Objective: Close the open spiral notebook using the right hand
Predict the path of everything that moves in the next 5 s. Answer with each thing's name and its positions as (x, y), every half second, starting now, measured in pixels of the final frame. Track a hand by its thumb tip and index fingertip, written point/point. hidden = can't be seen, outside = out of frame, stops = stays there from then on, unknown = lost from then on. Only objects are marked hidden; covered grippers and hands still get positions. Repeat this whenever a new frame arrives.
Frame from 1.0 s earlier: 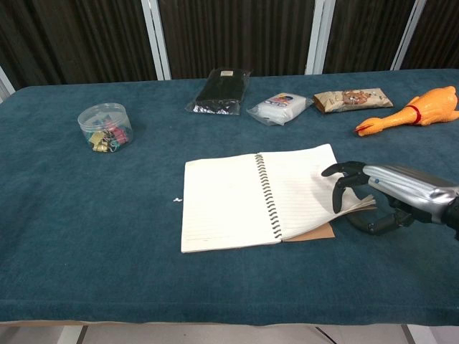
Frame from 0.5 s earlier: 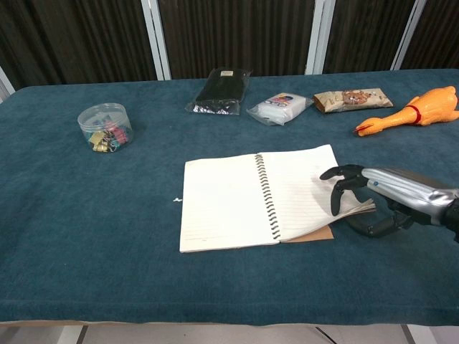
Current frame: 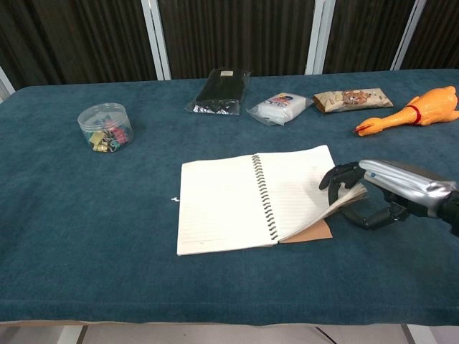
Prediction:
spiral notebook with brown cover: (260, 200) (252, 199) (235, 196) (227, 189) (227, 184) (227, 182) (222, 181) (216, 187) (216, 192) stops
five-fingered robot hand: (339, 206)/(331, 206) (313, 173)/(304, 164) (268, 170)/(257, 164) (237, 166)/(227, 161) (211, 173)/(199, 168) (201, 167)/(188, 164) (183, 176)/(170, 151) (194, 186)/(170, 128) (209, 183)/(178, 117) (229, 197)/(199, 141) (248, 199)/(225, 163)

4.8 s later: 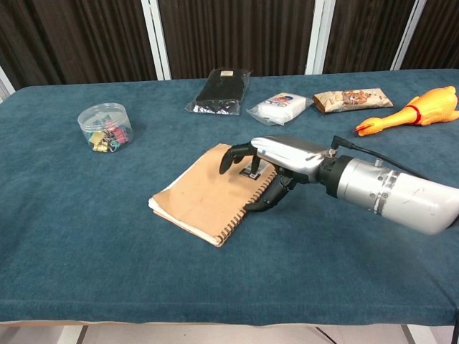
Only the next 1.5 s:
five-fingered robot hand: (245, 208)/(221, 173) (253, 186)/(231, 150) (286, 164)/(262, 122) (387, 150)/(351, 84)

